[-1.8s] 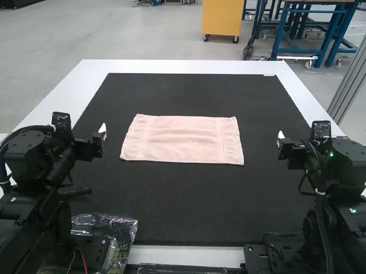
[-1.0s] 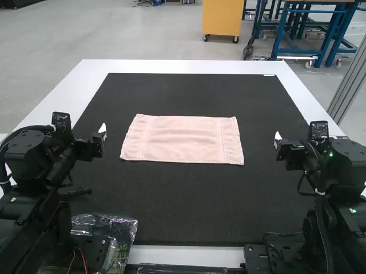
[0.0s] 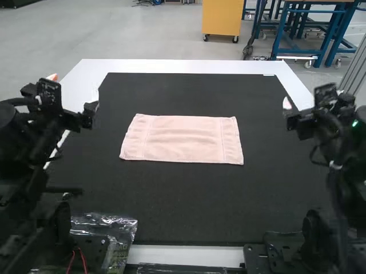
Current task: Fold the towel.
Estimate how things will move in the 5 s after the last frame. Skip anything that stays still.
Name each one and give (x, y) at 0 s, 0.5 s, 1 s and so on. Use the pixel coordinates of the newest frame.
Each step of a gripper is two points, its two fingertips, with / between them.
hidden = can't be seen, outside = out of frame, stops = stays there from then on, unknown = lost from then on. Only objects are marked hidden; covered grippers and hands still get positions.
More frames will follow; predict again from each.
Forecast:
robot's left gripper: (57, 84)/(95, 95) (82, 88)/(110, 88) (98, 119)/(121, 119) (108, 124)/(129, 125) (112, 124)/(131, 126) (116, 121)/(135, 123) (118, 123)/(136, 126) (128, 124)/(133, 124) (132, 122)/(132, 122) (126, 116)/(126, 116) (120, 128)/(120, 128)
robot's right gripper: (289, 104)/(327, 91) (264, 102)/(290, 104) (256, 125)/(279, 127) (241, 128)/(262, 127) (232, 128)/(252, 126) (228, 130)/(247, 128) (226, 127)/(245, 125) (232, 128)/(234, 127) (235, 127)/(235, 127) (238, 118)/(238, 118) (241, 129)/(241, 129)

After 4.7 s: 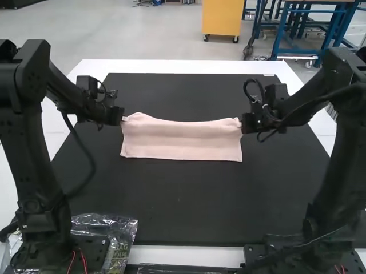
pink towel: (181, 139) (180, 144) (180, 148) (180, 148) (180, 148) (180, 149) (183, 149) (194, 146) (201, 145) (192, 145) (186, 145)
robot's left gripper: (125, 120)/(125, 120) (118, 133)/(118, 133) (107, 145)/(120, 146) (94, 128)/(116, 127) (90, 129)/(111, 127) (90, 129)/(112, 127) (90, 128)/(112, 126) (90, 127)/(112, 125) (93, 131)/(114, 129) (93, 134)/(114, 133) (93, 137)/(115, 136)
robot's right gripper: (240, 125)/(240, 125) (242, 135)/(242, 135) (239, 153)/(257, 150) (237, 142)/(257, 140) (232, 146)/(251, 144) (228, 147)/(245, 144) (244, 148)/(244, 148) (268, 137)/(268, 137) (215, 126)/(215, 126) (190, 133)/(190, 133) (173, 133)/(173, 133)

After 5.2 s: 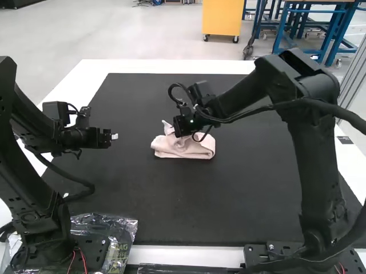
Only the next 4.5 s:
robot's left gripper: (94, 137)/(115, 136) (96, 141)/(117, 140) (101, 142)/(121, 141) (105, 140)/(125, 139) (104, 131)/(124, 130) (98, 111)/(120, 110) (92, 77)/(115, 75) (57, 18)/(90, 18) outside/(36, 13) (36, 69)/(76, 73)
robot's right gripper: (169, 132)/(169, 132) (143, 128)/(156, 126) (160, 101)/(160, 101) (177, 121)/(177, 121) (177, 136)/(177, 136) (174, 144)/(174, 144) (191, 79)/(196, 80) outside outside (307, 82)/(349, 80)

